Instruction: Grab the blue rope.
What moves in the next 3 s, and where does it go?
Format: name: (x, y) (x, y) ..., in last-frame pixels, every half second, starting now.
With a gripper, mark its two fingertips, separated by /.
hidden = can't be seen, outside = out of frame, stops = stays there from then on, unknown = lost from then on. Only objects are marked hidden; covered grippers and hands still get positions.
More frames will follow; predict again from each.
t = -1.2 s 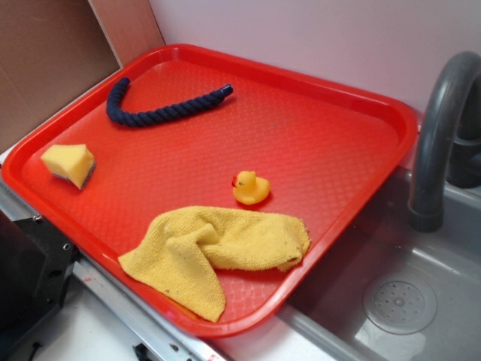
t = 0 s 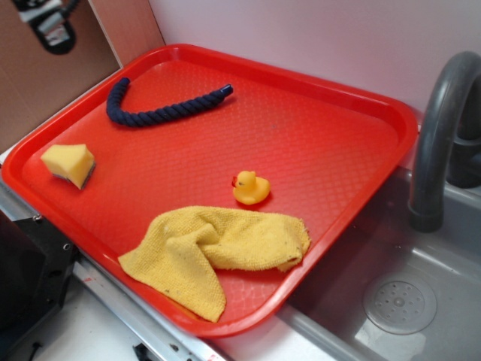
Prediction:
blue rope: (156, 114) (156, 114) (156, 114) (157, 115) (158, 115) (152, 102) (132, 66)
robot's right gripper: (57, 13)/(75, 37) (101, 35)/(120, 58) (133, 83)/(153, 105) (154, 111)/(171, 135) (166, 115)/(174, 129) (164, 115)/(170, 121) (108, 37)/(124, 42)

